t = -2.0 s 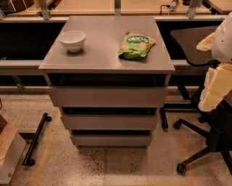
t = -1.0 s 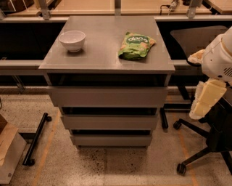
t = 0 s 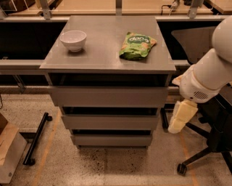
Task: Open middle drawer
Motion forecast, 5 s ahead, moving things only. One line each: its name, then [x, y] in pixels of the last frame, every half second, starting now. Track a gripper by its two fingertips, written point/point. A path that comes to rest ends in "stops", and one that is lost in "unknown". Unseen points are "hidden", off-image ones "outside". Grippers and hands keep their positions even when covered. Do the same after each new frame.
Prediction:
robot gripper: [172, 131]/[173, 82] [162, 136]/[163, 92] [158, 139]/[162, 96] [153, 142]/[157, 103] [147, 145]/[152, 110] [146, 147]/[151, 113] [138, 146]/[146, 118] [138, 147]/[145, 119] [135, 148]/[142, 121] [135, 142]/[143, 115] [136, 137]/[143, 111]

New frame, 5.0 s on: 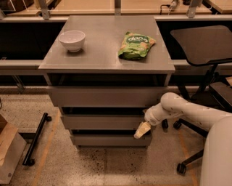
grey middle drawer: [109, 118] [109, 118] [109, 119] [109, 121] [109, 122] [108, 124] [108, 126] [109, 126] [108, 130] [108, 133] [108, 136]
robot gripper: [136, 137]/[143, 111] [134, 136]/[142, 110] [133, 138]/[141, 112] [132, 139]/[140, 115] [133, 136]/[139, 119] [133, 134]/[137, 123] [133, 135]/[135, 126] [131, 146]/[140, 128] [132, 155]/[144, 136] [134, 159]/[146, 139] [135, 162]/[147, 142]

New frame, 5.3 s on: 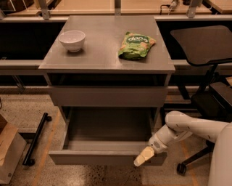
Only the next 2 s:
robot gripper: [136, 164]/[148, 144] [135, 169]/[148, 148] [134, 174]/[148, 151] [134, 177]/[149, 154] [135, 179]/[150, 156]

